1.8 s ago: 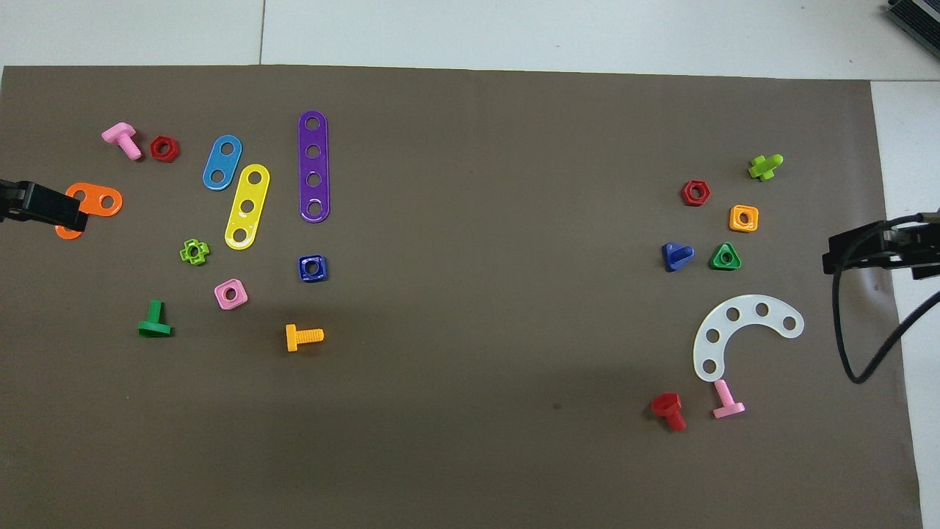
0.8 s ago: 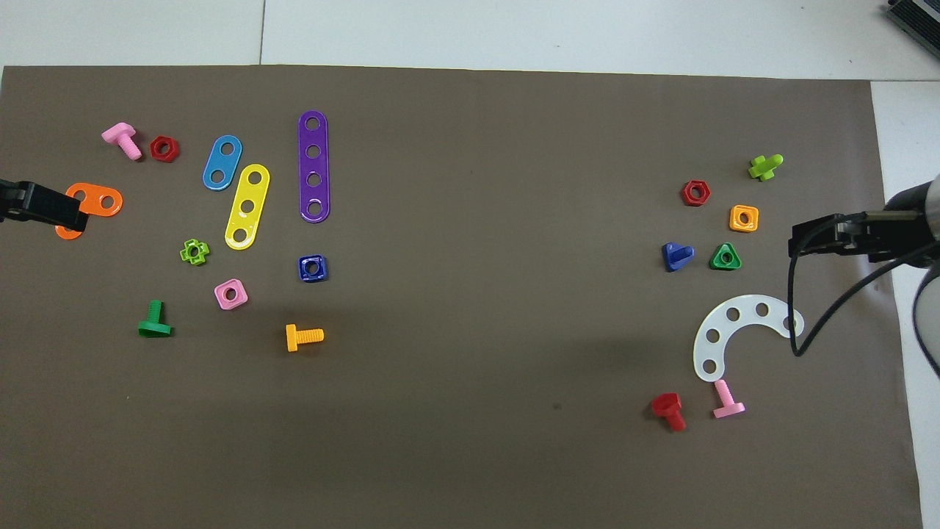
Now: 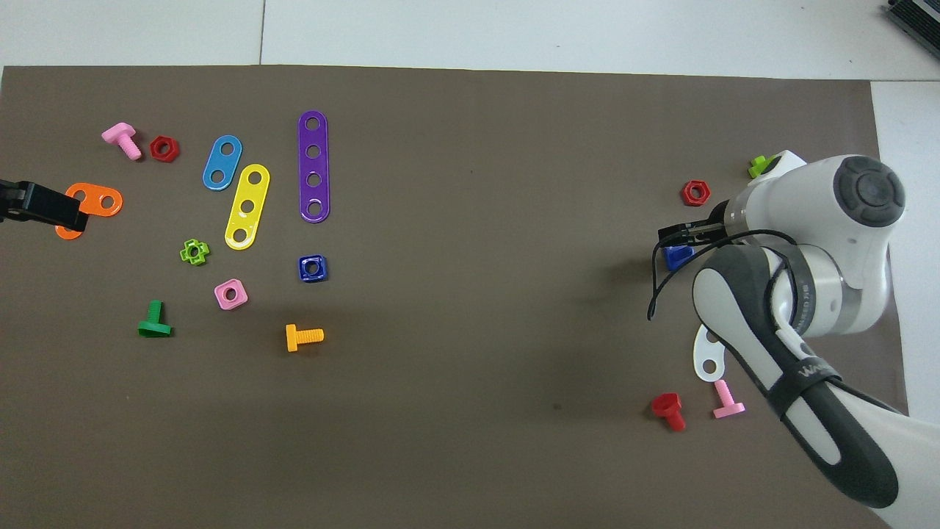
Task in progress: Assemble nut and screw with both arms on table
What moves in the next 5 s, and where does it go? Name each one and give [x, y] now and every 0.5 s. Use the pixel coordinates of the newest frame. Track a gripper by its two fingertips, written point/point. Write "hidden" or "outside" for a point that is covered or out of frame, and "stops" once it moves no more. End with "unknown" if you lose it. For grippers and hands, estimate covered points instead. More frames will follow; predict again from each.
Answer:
blue triangular-head screw: [677, 256] [677, 256] [677, 256] [677, 253] [665, 221] hidden hidden hidden hidden hidden [426, 248]
robot's left gripper: [74, 220]/outside [74, 220]/outside [74, 220]/outside [74, 220]/outside [74, 220]/outside [74, 220]/outside [78, 220]/[1, 211] [84, 219]/[7, 209] [155, 228]/[85, 224] [256, 203]/[197, 206] [311, 221]/[263, 226]
robot's right gripper: [719, 234]/[667, 240] [700, 246]/[668, 252] [694, 247]/[672, 252] [689, 247]/[679, 249] [679, 211]/[668, 211] [510, 219]/[499, 218] [428, 237]/[417, 236] [435, 240]/[425, 239] [432, 240]/[422, 239] [438, 241]/[422, 239] [559, 188]/[498, 176]

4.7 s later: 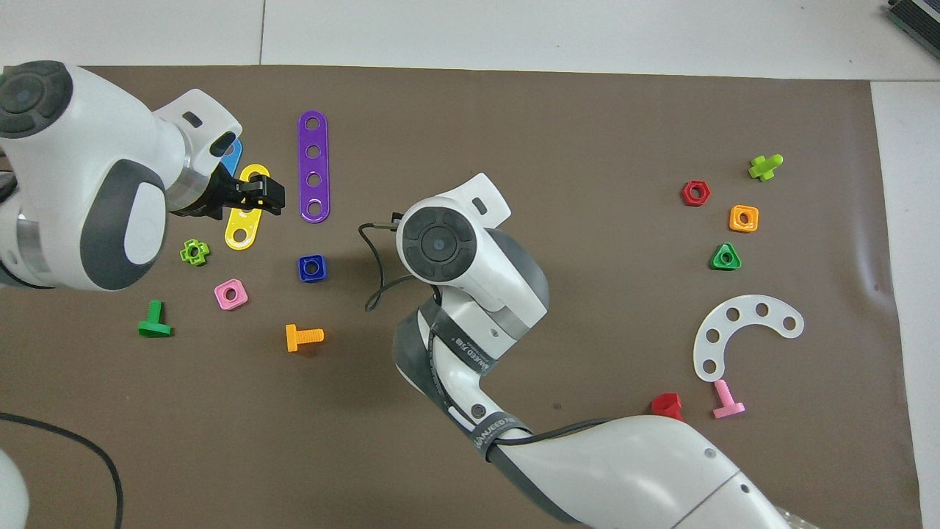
blue square nut: [311, 269] [311, 269] [311, 269] [311, 269] [312, 263] [338, 248] [409, 240] [424, 245] stops
robot's left gripper: [273, 204]/[219, 210] [322, 232]/[277, 237] [334, 259]/[295, 261] [327, 263]/[292, 264] [322, 263]/[297, 263] [340, 238]/[315, 239] [422, 234]/[396, 236] [437, 238]/[412, 241] [434, 239]/[409, 241] [440, 240]/[399, 244] [388, 190]/[335, 199]
robot's right gripper: [458, 227]/[428, 222] [623, 174]/[559, 162] [833, 189]/[756, 179] [913, 256]/[827, 249] [902, 263]/[817, 257] stops

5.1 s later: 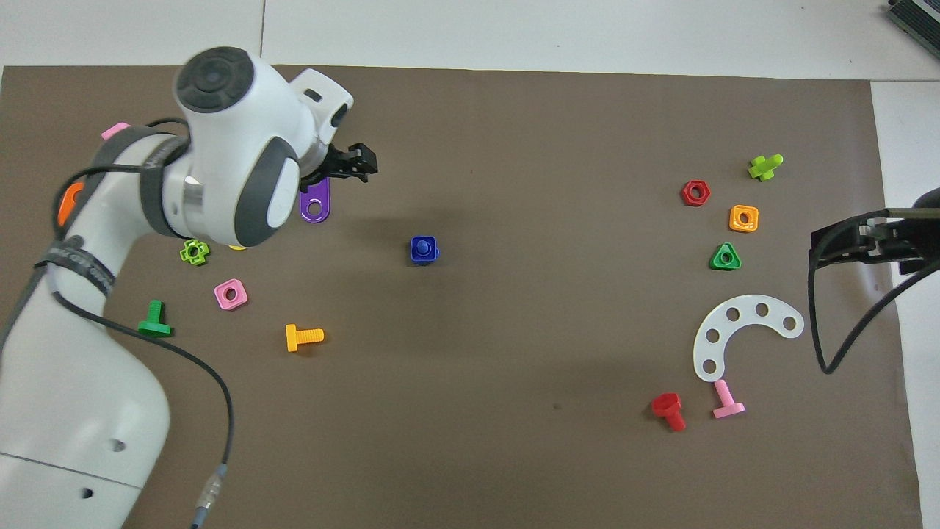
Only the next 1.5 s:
robot's left gripper: [360, 173]/[306, 184] [170, 172]/[104, 178] [117, 197]/[39, 199] [107, 201]/[25, 202]

